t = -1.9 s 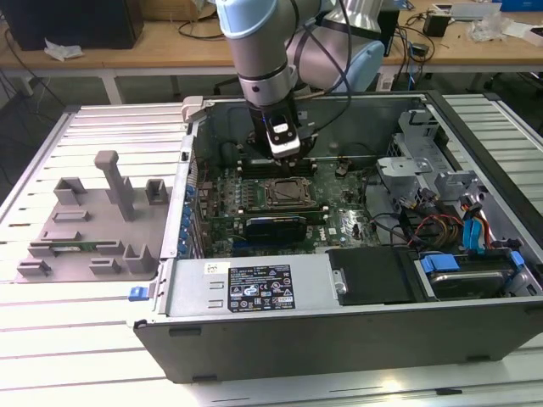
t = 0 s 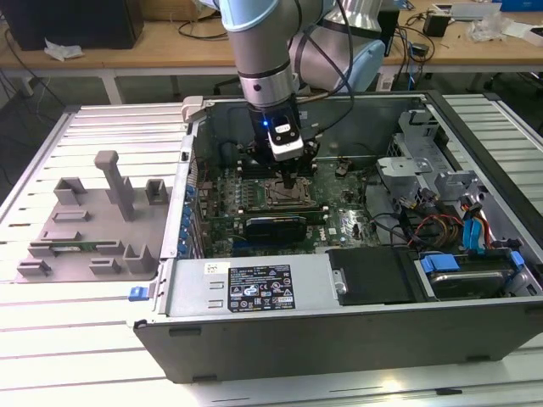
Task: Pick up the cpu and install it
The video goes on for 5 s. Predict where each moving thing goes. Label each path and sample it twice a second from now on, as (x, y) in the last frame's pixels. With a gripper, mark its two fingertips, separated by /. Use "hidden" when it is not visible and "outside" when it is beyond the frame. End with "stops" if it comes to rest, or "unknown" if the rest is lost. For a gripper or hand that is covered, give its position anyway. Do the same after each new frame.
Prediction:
gripper: (291, 188)/(290, 188) (284, 189)/(284, 189) (284, 185)/(284, 185) (284, 182)/(284, 182) (285, 182)/(285, 182) (287, 181)/(287, 181) (290, 181)/(289, 181) (290, 181)/(289, 181) (284, 182)/(284, 182) (284, 178)/(284, 178) (286, 177)/(286, 177)

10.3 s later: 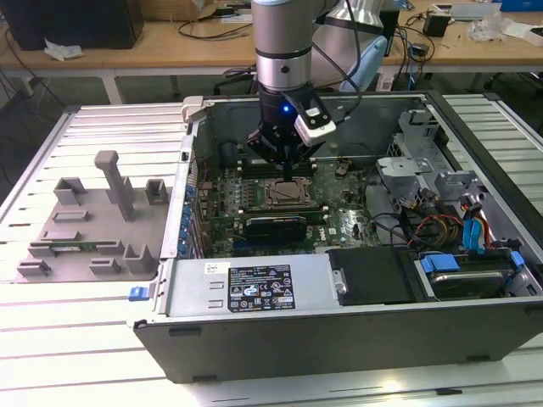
gripper: (288, 182)/(288, 182) (289, 188)/(289, 188) (291, 195)/(290, 195) (290, 200)/(290, 200) (289, 204)/(288, 204) (287, 205)/(286, 205) (286, 205)/(286, 205) (286, 205)/(285, 205) (285, 204)/(285, 205) (286, 198)/(286, 198) (287, 196)/(286, 196)

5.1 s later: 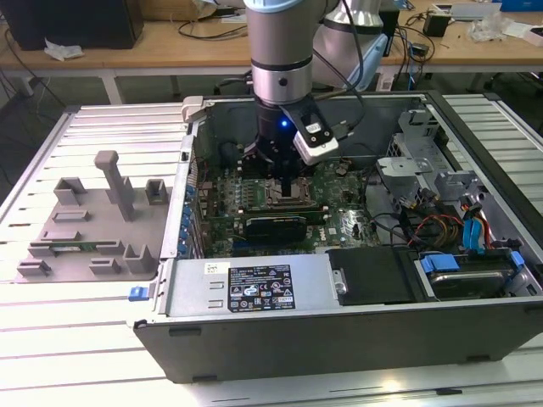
gripper: (287, 196)/(287, 196) (285, 198)/(285, 198) (282, 198)/(282, 198) (280, 199)/(280, 199) (277, 202)/(277, 202) (275, 205)/(275, 205) (269, 204)/(268, 204) stops

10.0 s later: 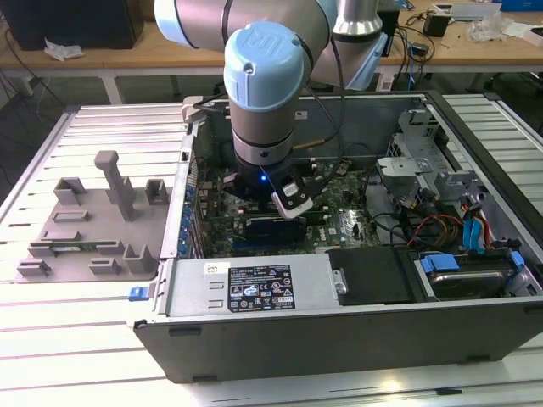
gripper: (263, 207)/(263, 207) (263, 207)/(263, 207) (263, 204)/(263, 204) (265, 203)/(264, 203) (271, 204)/(271, 204) (276, 201)/(276, 201) (280, 196)/(279, 196) (280, 190)/(279, 190) (280, 190)/(280, 190) (281, 190)/(281, 190) (285, 190)/(285, 190)

